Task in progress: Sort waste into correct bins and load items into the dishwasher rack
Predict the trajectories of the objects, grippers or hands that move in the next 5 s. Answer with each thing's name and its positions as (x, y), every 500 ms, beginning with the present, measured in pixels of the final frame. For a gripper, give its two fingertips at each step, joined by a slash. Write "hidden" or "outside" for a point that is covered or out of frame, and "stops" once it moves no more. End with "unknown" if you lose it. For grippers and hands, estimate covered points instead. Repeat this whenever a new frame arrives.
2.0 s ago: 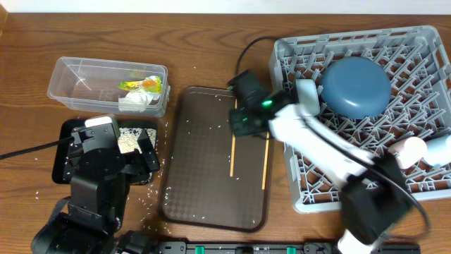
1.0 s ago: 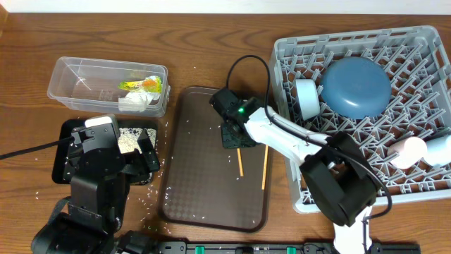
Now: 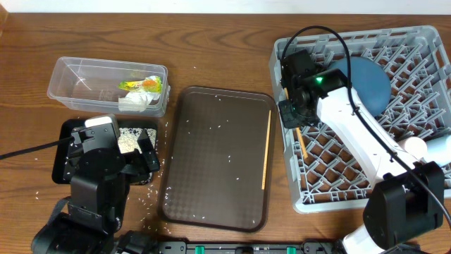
wooden chopstick: (266, 150) (266, 150) (266, 150) (258, 148) (255, 139) (277, 122) (304, 115) (298, 120) (296, 126) stops
robot's right gripper: (294, 118)/(298, 117) (259, 121)/(268, 120) (256, 143)/(267, 144) (256, 143)/(262, 143) (256, 140)/(256, 140) (286, 102)/(286, 102) (303, 107)/(303, 107) (296, 106)/(300, 105) (276, 109)/(307, 102) (291, 134)/(334, 111) (322, 141)/(372, 121)

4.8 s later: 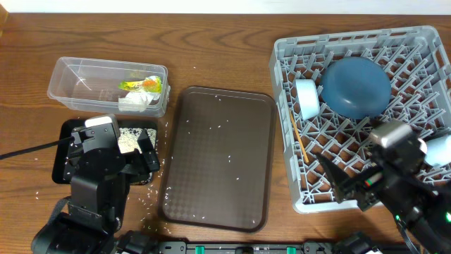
robot's left gripper: (101, 140)/(146, 132) (100, 140)/(146, 132) (100, 140)/(146, 132) (100, 140)/(146, 132) (100, 140)/(146, 132) (97, 131)/(143, 123) (100, 126)/(147, 127) (109, 139)/(153, 142) (123, 143)/(162, 145) (126, 144)/(164, 146) (127, 146)/(165, 148)
robot's right gripper: (313, 153)/(360, 125) (315, 145)/(358, 130) (304, 151)/(342, 138) (300, 155)/(337, 141) stops

